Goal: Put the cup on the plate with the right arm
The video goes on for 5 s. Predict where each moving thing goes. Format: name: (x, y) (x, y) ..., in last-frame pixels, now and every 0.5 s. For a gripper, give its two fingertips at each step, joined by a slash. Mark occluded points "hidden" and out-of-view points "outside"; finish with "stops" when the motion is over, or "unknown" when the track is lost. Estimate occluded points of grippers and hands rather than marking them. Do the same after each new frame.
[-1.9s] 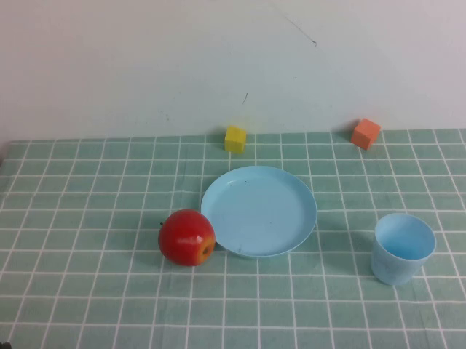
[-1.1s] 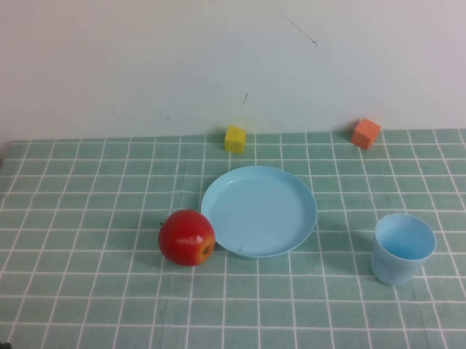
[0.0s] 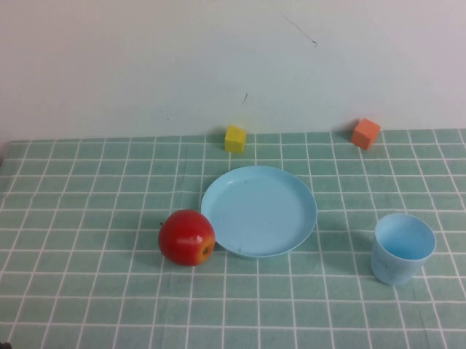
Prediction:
light blue cup: (403, 249) (403, 249) (403, 249) (403, 249) (403, 249) (403, 249) (403, 249) (404, 249) (404, 249) (405, 249) (343, 202)
robot's right gripper: outside outside outside outside outside outside (403, 230)/(421, 216) (399, 236)/(414, 223) (404, 209)/(418, 194) (405, 238)/(417, 225) (367, 200)/(368, 199)

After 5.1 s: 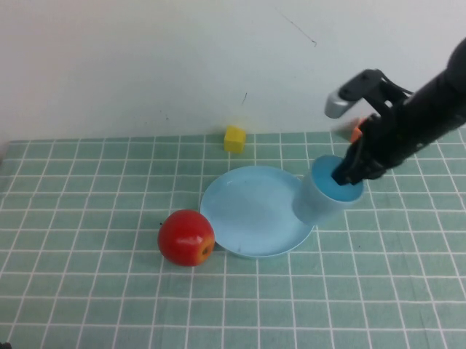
light blue cup: (328, 190) (270, 186) (269, 188) (268, 190) stops
robot's right gripper: (339, 177)/(339, 176) (278, 175)/(279, 174) (278, 186)/(284, 179) (295, 76)/(306, 66) outside outside outside outside outside outside outside

